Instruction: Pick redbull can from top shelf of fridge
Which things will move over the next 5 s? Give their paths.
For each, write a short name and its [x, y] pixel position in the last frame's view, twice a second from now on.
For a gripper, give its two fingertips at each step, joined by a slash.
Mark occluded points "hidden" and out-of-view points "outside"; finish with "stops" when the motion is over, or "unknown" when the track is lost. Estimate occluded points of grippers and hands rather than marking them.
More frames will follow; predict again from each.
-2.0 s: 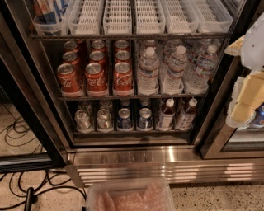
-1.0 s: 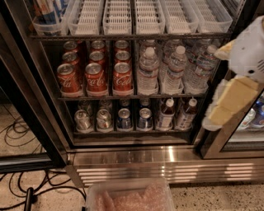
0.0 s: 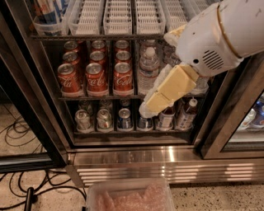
robot gripper with yellow fingers: [142, 113]/[165, 37] [115, 108]/[150, 38] [70, 100]/[118, 41] [52, 87]/[102, 38] [38, 81]/[89, 37] [14, 76]/[63, 35] [0, 75]/[39, 34] [0, 70]/[41, 31] [8, 57]/[53, 23] [21, 39]/[69, 12] [33, 21]/[85, 2]

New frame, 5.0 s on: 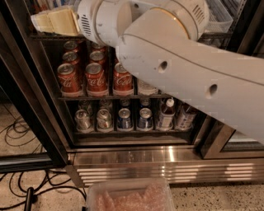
robot gripper with yellow fingers: [33, 21]/[85, 2] [37, 21]/[87, 4] [41, 21]/[88, 6] [39, 21]/[85, 7] [37, 22]/[83, 8] [32, 21]/[78, 8] [21, 18]/[68, 5] [13, 23]/[61, 7] [13, 25]/[61, 10] [14, 26]/[63, 11] [11, 26]/[62, 10]

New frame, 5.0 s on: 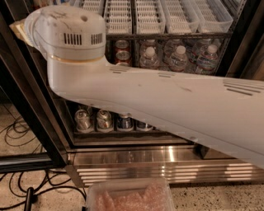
blue and silver Red Bull can: [47, 11] [47, 11] [47, 11] [47, 11] [47, 11] [47, 11] [47, 11] [47, 10] [46, 6] [45, 4] hidden
robot gripper with yellow fingers: [11, 26]/[62, 10] [22, 18]/[67, 7] [27, 13]/[69, 5] [25, 14]/[67, 4] [26, 15]/[64, 4] [28, 15]/[62, 4] [32, 14]/[59, 5] [39, 12]/[56, 7] [36, 9]/[54, 4] [34, 5]/[53, 1] [32, 3]/[52, 0]

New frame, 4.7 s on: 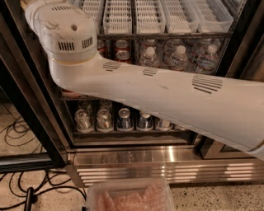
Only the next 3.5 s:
blue and silver Red Bull can: hidden hidden hidden hidden hidden [78, 7] [86, 9] [98, 21]
robot gripper with yellow fingers: [33, 4]/[52, 0] [31, 2]/[52, 0] [26, 4]/[51, 0] [28, 6]/[57, 1] [46, 7]/[76, 1] [61, 10]/[92, 3] [69, 17]/[100, 7] [82, 34]/[113, 22]

